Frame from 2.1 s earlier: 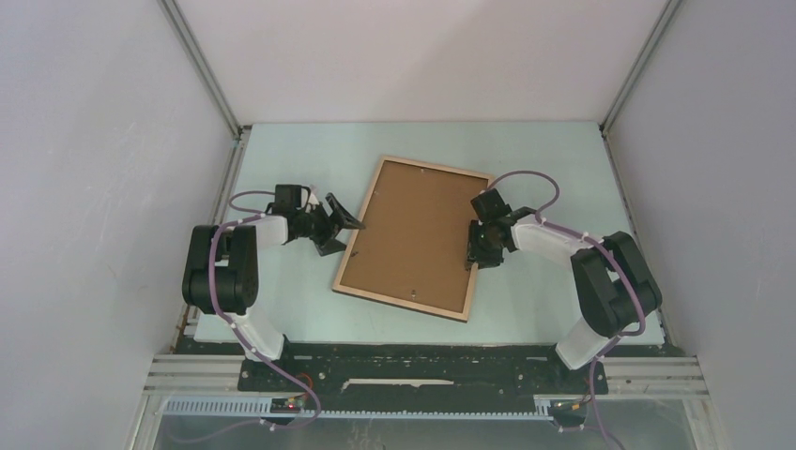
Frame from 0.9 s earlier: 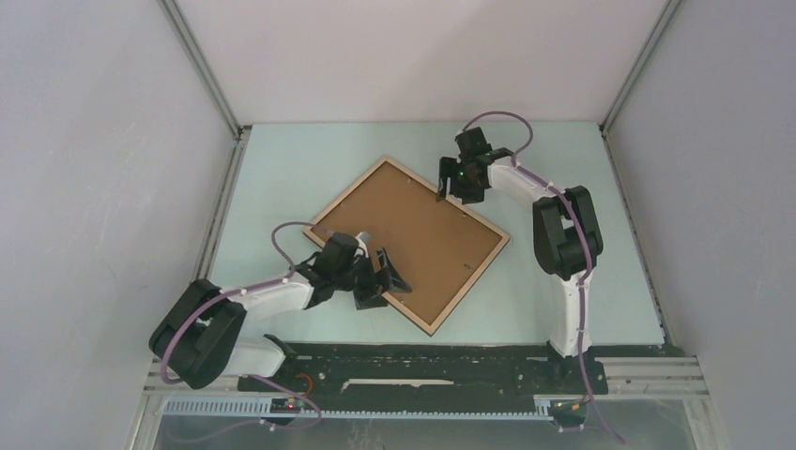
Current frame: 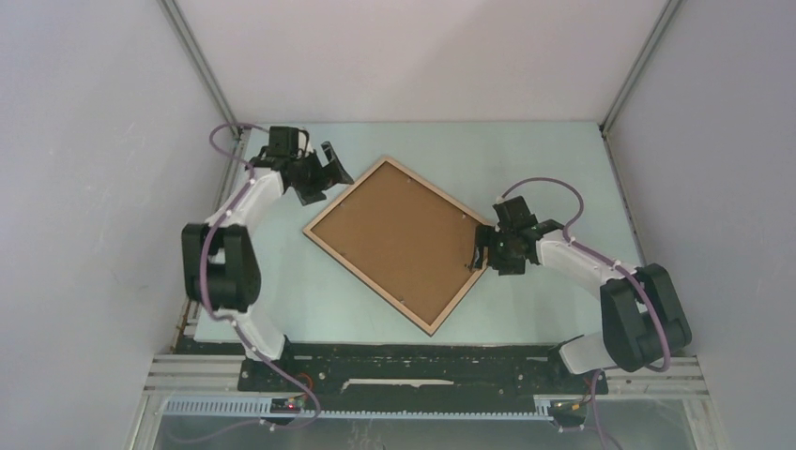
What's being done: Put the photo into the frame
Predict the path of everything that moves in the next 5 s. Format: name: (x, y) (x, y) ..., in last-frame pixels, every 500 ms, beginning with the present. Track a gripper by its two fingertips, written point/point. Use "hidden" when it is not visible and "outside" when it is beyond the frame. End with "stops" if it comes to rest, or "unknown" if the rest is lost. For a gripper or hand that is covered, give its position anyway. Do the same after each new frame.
robot's left gripper: (326, 197)/(351, 182) (325, 207)/(347, 191) (327, 210)/(347, 192) (327, 208)/(347, 190) (327, 215)/(345, 196) (329, 243)/(346, 222) (329, 243)/(343, 222) (329, 243)/(343, 222) (332, 245)/(345, 223) (335, 257)/(350, 236) (321, 264)/(343, 244)
robot's right gripper: (472, 268)/(498, 272) (466, 267)/(491, 271) (466, 266)/(489, 269) (476, 266)/(484, 268) (469, 260)/(488, 264) (482, 253)/(499, 257) (487, 249)/(501, 252) (498, 249)/(498, 249) (486, 244)/(504, 251) (474, 213)/(498, 219) (484, 187)/(514, 194)

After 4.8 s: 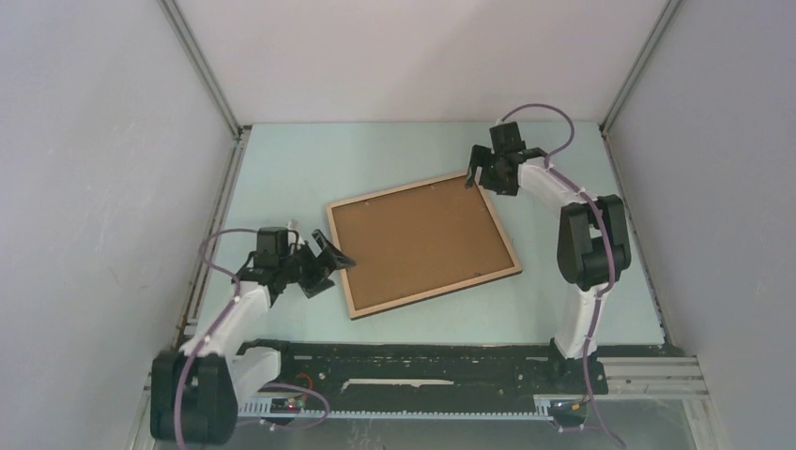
robot's left gripper: (333, 283)/(353, 263) (323, 214)/(347, 196) (346, 188)/(370, 176) (349, 216)/(372, 202) (351, 251)/(373, 234) stops
robot's right gripper: (470, 185)/(499, 192) (489, 249)/(518, 263) (489, 266)/(512, 287) (478, 243)/(497, 264) (485, 234)/(505, 246) (494, 233)/(510, 243) (498, 234)/(510, 244) (500, 235)/(511, 244) (501, 237)/(508, 242) (503, 238)/(506, 240) (495, 222)/(517, 232)

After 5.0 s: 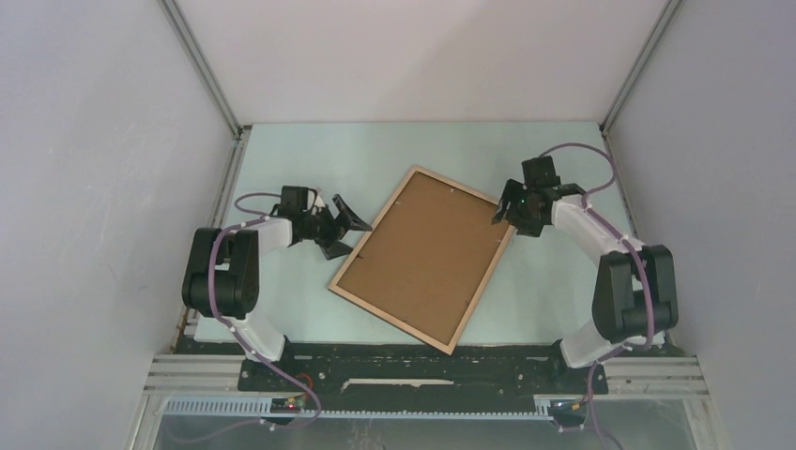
picture frame with photo: (428, 252) (428, 252) (428, 252) (428, 252) (428, 252) (428, 252) (428, 251) (433, 246) (428, 244) (438, 236) (446, 235)
robot's left gripper: (353, 250)/(370, 229) (329, 230)/(354, 216) (377, 246)/(403, 252) (408, 292)/(439, 300) (406, 292)/(436, 304) (398, 290)/(427, 308) (396, 294)/(424, 312) (377, 289)/(408, 305) (369, 270)/(400, 283) (389, 287)/(416, 313) (408, 287)/(432, 316)
robot's right gripper: (493, 222)/(516, 232) (480, 264)/(506, 270) (482, 260)/(506, 268) (499, 259)/(522, 274) (482, 273)/(498, 288) (479, 280)/(490, 290) (481, 284)/(481, 284) (472, 292)/(472, 292) (462, 292)/(462, 292) (465, 286)/(465, 286) (470, 287)/(470, 287)

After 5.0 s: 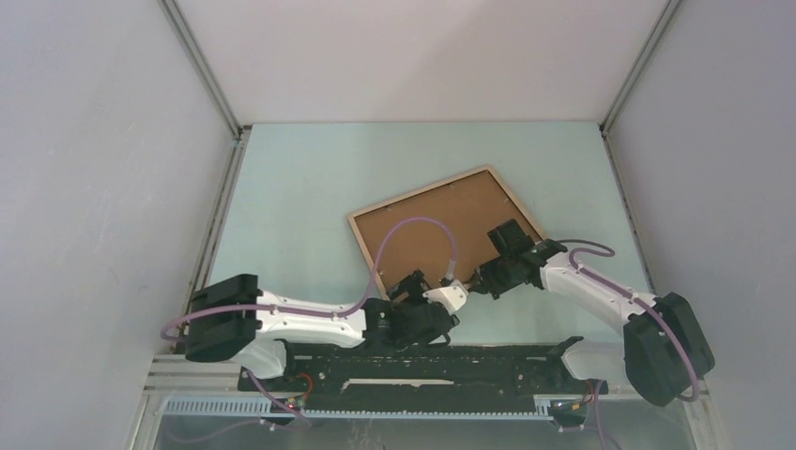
picture frame with photo: (445, 235) (453, 232) (459, 229) (456, 227) (446, 201) (380, 182) (297, 174) (288, 171) (282, 177) (294, 183) (298, 185)
robot's left gripper: (409, 286)/(432, 315) (419, 273)/(438, 297) (423, 276)/(429, 284) (418, 271)/(422, 279) (400, 233)/(408, 242) (356, 198)/(367, 201) (276, 175)/(283, 171) (259, 170)/(263, 165) (250, 183)/(253, 177) (273, 219)/(274, 213) (278, 227)/(279, 222)
robot's right gripper: (470, 287)/(470, 287) (475, 286)/(475, 286) (475, 279)/(475, 279) (492, 222)/(509, 248) (544, 206)/(576, 220) (548, 219)/(580, 233) (532, 225)/(562, 239) (518, 227)/(546, 239) (510, 226)/(537, 238) (502, 233)/(528, 245) (490, 240)/(518, 251)

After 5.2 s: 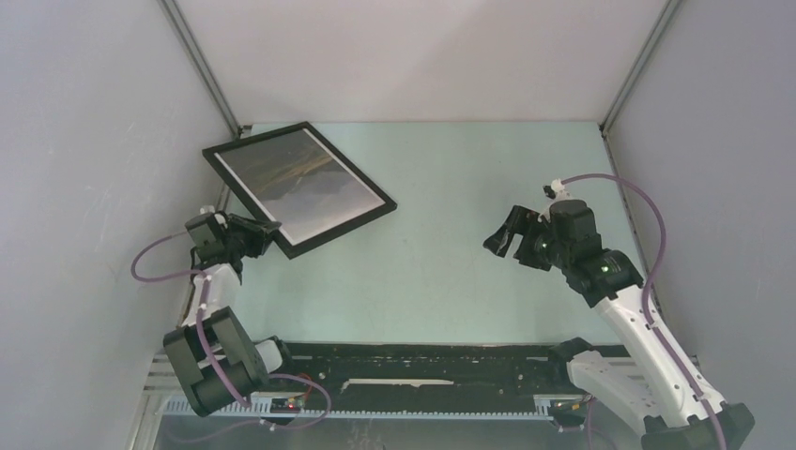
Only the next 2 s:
robot's left gripper: (276, 230)/(278, 225) (251, 250)/(266, 227) (300, 196)/(329, 196) (271, 196)/(301, 218) (257, 197)/(286, 225)
robot's right gripper: (486, 243)/(514, 252) (488, 244)/(517, 251) (511, 235)/(543, 235) (570, 238)/(605, 232) (614, 263)/(649, 254)

